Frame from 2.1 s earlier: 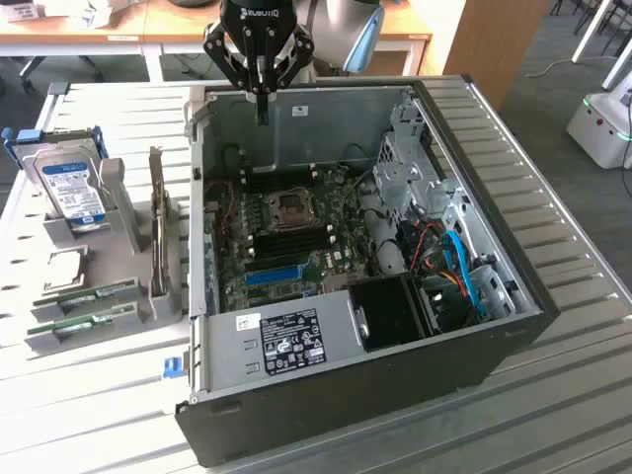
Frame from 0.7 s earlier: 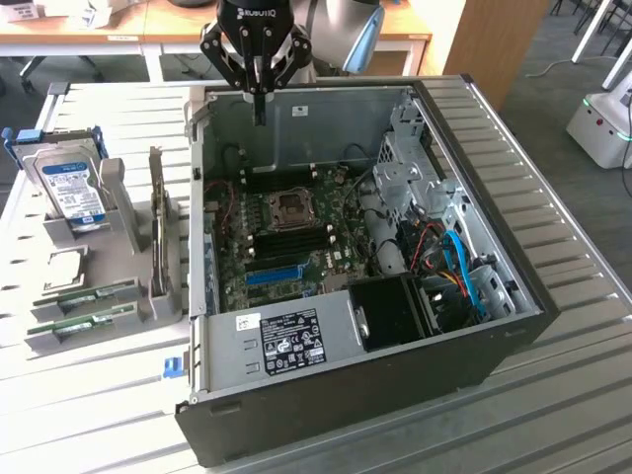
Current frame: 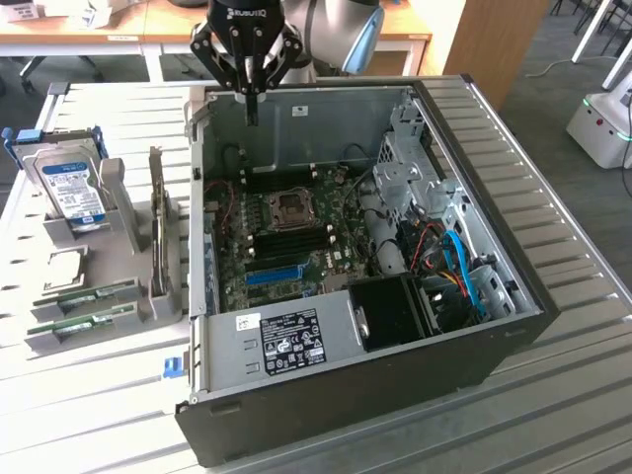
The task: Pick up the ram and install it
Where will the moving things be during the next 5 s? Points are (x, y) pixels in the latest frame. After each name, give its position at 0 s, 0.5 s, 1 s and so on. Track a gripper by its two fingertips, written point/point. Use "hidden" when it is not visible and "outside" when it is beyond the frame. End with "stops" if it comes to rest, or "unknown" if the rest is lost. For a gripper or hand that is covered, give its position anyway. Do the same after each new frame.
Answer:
black Robotiq gripper: (249, 124)/(256, 124) (242, 125)/(248, 125) (234, 126)/(240, 126) (225, 126)/(231, 126) (216, 127)/(223, 127) (206, 128)/(213, 128) (196, 130)/(203, 130) (187, 131)/(194, 131) (178, 132)/(185, 132) (168, 133)/(175, 133) (159, 134)/(166, 134)

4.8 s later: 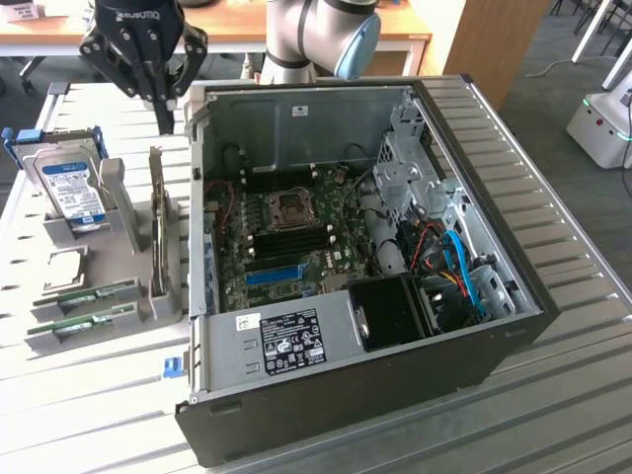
black Robotiq gripper: (163, 133)/(170, 133) (153, 135)/(161, 135) (143, 136)/(151, 135) (134, 137)/(142, 136) (125, 138)/(133, 137) (117, 138)/(125, 137) (109, 139)/(117, 138) (101, 139)/(109, 138) (91, 140)/(100, 139) (82, 141)/(90, 140) (73, 142)/(81, 141)

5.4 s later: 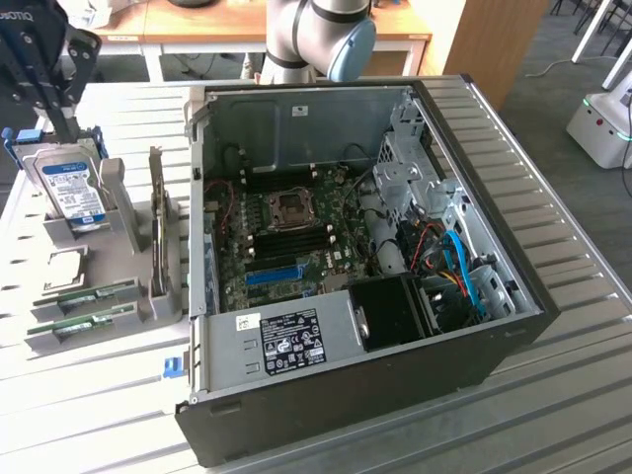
black Robotiq gripper: (65, 142)/(74, 141) (55, 143)/(64, 142) (45, 144)/(54, 143) (35, 145)/(44, 144) (32, 147)/(42, 146) (31, 149)/(41, 148) stops

